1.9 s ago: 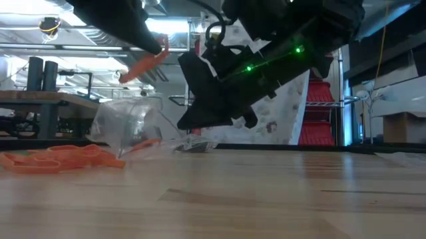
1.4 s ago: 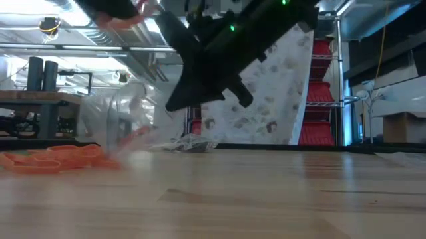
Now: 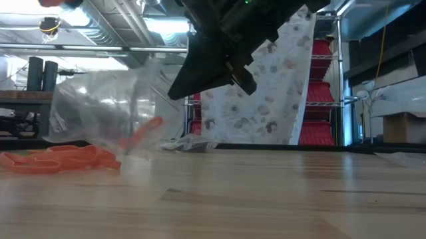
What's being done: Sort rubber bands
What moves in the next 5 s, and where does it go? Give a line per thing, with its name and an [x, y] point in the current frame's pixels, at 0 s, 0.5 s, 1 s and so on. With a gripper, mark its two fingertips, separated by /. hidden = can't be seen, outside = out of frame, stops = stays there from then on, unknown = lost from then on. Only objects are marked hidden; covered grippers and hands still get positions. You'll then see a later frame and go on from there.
clear zip bag: [114, 110] [118, 117] [125, 124] [126, 125] [126, 123] [130, 119] [129, 106] [111, 82] [106, 98] [137, 103] [163, 99]
orange rubber band: [55, 1] [68, 42] [70, 36] [70, 40] [72, 40] [69, 26] [67, 1] hidden [102, 47] [58, 34] [94, 69]
orange rubber band: [141, 133] [142, 138] [142, 146] [144, 146] [142, 145] [146, 141] [153, 129] [146, 110] [131, 130] [154, 126] [165, 113]
robot's left gripper: outside [89, 37]/[89, 37] [90, 35]/[90, 35] [90, 35]/[90, 35] [93, 36]/[93, 36] [96, 34]/[96, 34] outside outside [123, 39]/[123, 39] [68, 26]/[68, 26] [118, 80]/[118, 80]
robot's right gripper: [172, 98]/[172, 98] [169, 97]/[169, 97] [178, 89]/[191, 99] [225, 48]/[229, 70] [129, 86]/[161, 121] [123, 86]/[129, 92] [169, 66]/[169, 67] outside [160, 55]/[160, 55] [185, 76]/[185, 76] [128, 39]/[128, 39]

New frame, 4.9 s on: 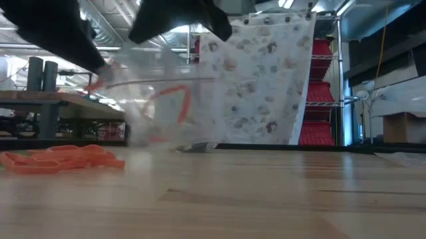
clear zip bag: [166, 98] [151, 102] [126, 101] [103, 109] [80, 115] [82, 115] [88, 118] [92, 122] [101, 116] [96, 119] [95, 121]
orange rubber band: [101, 78] [67, 34] [43, 13] [32, 7] hidden hidden [63, 81] [82, 110] [108, 99] [102, 109] [97, 119]
orange rubber band: [168, 112] [155, 120] [126, 124] [107, 140] [99, 147] [101, 152] [106, 153] [113, 148] [116, 140] [113, 140] [111, 142]
robot's left gripper: [111, 76]/[111, 76] [89, 54]/[89, 54] [74, 13]/[74, 13] outside outside [80, 54]/[80, 54] [101, 71]/[101, 71] [116, 97]/[116, 97] [127, 84]/[127, 85] [121, 94]/[119, 96] [121, 88]/[108, 99]
robot's right gripper: [137, 41]/[137, 41] [116, 69]/[123, 73] [85, 27]/[107, 46] [88, 20]/[107, 37] [167, 22]/[177, 32] [173, 60]/[185, 64] [157, 70]/[174, 77] [155, 73]/[172, 79] [155, 72]/[172, 78] [154, 71]/[171, 78] [150, 68]/[168, 76]

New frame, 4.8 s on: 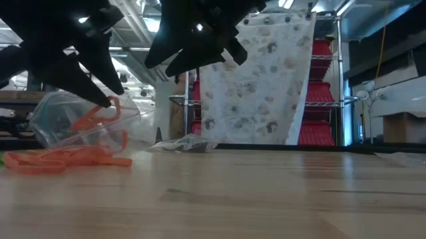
clear zip bag: [91, 122] [100, 120] [107, 119] [110, 120] [110, 120] [110, 120] [109, 123] [128, 125] [176, 115] [175, 123] [173, 129]
orange rubber band: [97, 115] [98, 126] [100, 135] [100, 141] [100, 141] [100, 141] [102, 141] [114, 139] [164, 133] [166, 143] [168, 151]
orange rubber band: [111, 142] [110, 143] [110, 144] [111, 145] [111, 145] [111, 145] [112, 146] [123, 144] [176, 135] [176, 145] [177, 153]
robot's left gripper: [123, 94]/[112, 104] [122, 78]/[114, 85] [120, 80]/[113, 87] [78, 31]/[56, 24] outside [33, 78]/[17, 79] [33, 77]/[18, 77] [34, 77]/[18, 77] [37, 76]/[21, 76] [49, 78]/[37, 78] [49, 77]/[36, 77]
robot's right gripper: [150, 67]/[168, 75] [150, 68]/[167, 76] [149, 68]/[167, 76] [154, 74]/[170, 81] [137, 55]/[153, 63] [123, 88]/[140, 94] [123, 100]/[132, 101] [157, 117]/[157, 117] [196, 94]/[196, 94] [180, 88]/[183, 89] [184, 88]/[197, 92]

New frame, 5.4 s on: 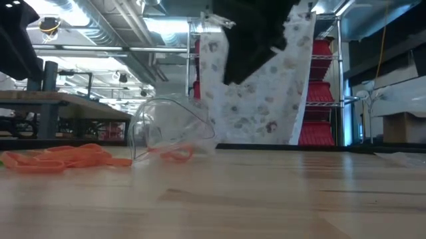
clear zip bag: [173, 129] [173, 129] [173, 129] [173, 129] [173, 129] [172, 129] [165, 130] [158, 131] stops
orange rubber band: [168, 151] [168, 151] [168, 151] [168, 151] [168, 151] [166, 151] [160, 150] [154, 149] stops
orange rubber band: [177, 153] [177, 153] [177, 153] [177, 153] [177, 153] [176, 153] [168, 152] [161, 151] stops
robot's left gripper: [42, 79]/[27, 78] [11, 70]/outside [57, 74]/[37, 65] [77, 75]/[64, 67] [98, 64]/[87, 55] [105, 66]/[95, 58] [76, 78]/[65, 73] [23, 111]/outside [9, 136]/outside outside [2, 90]/outside
robot's right gripper: [225, 85]/[235, 85] [236, 87]/[245, 85] [226, 82]/[237, 81] [206, 76]/[218, 78] [174, 78]/[187, 91] [155, 115]/[167, 121] [138, 93]/[151, 105] [128, 72]/[142, 89] [123, 62]/[138, 80] [52, 82]/[73, 94] [21, 166]/[43, 165]

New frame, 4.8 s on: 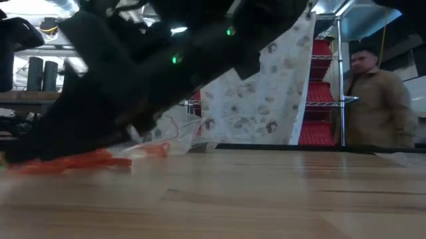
orange rubber band: [35, 163] [28, 163] [84, 95] [135, 122] [152, 139] [158, 143] stops
orange rubber band: [114, 161] [114, 161] [114, 161] [114, 161] [114, 161] [114, 161] [114, 161] [118, 162] [128, 156] [139, 142] [150, 128]
robot's left gripper: [1, 90]/outside [2, 90]/outside outside outside [10, 75]/outside [11, 69]/outside stops
robot's right gripper: [16, 156]/[45, 156] [52, 171]/[53, 171] [102, 84]/[102, 84] [147, 113]/[147, 113] [154, 127]/[154, 127] [148, 128]/[161, 129] [100, 118]/[119, 121] [107, 159]/[121, 158] [139, 161]/[139, 161] [179, 116]/[179, 116] [163, 114]/[163, 114]

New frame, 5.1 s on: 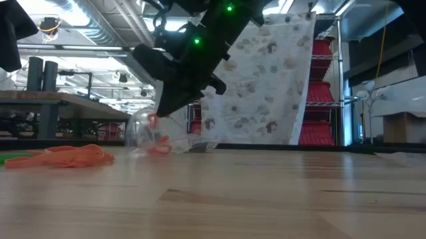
orange rubber band: [152, 125] [145, 143] [142, 145] stops
orange rubber band: [84, 155] [84, 155] [84, 155] [84, 155] [84, 155] [84, 155] [84, 155] [85, 156] [92, 156] [120, 149] [160, 144]
robot's left gripper: [14, 69]/outside [14, 68]/outside [16, 70]/outside [17, 70]/outside [19, 69]/outside [4, 41]/outside [16, 59]/[5, 50] [23, 76]/[14, 68] [44, 79]/[38, 73] stops
robot's right gripper: [162, 116]/[162, 116] [154, 123]/[163, 123] [159, 112]/[174, 113] [127, 94]/[145, 99] [125, 100]/[144, 104] [123, 99]/[142, 104] [102, 98]/[122, 104] [73, 138]/[95, 137] [78, 159]/[88, 154] [104, 136]/[104, 136] [162, 145]/[164, 144]

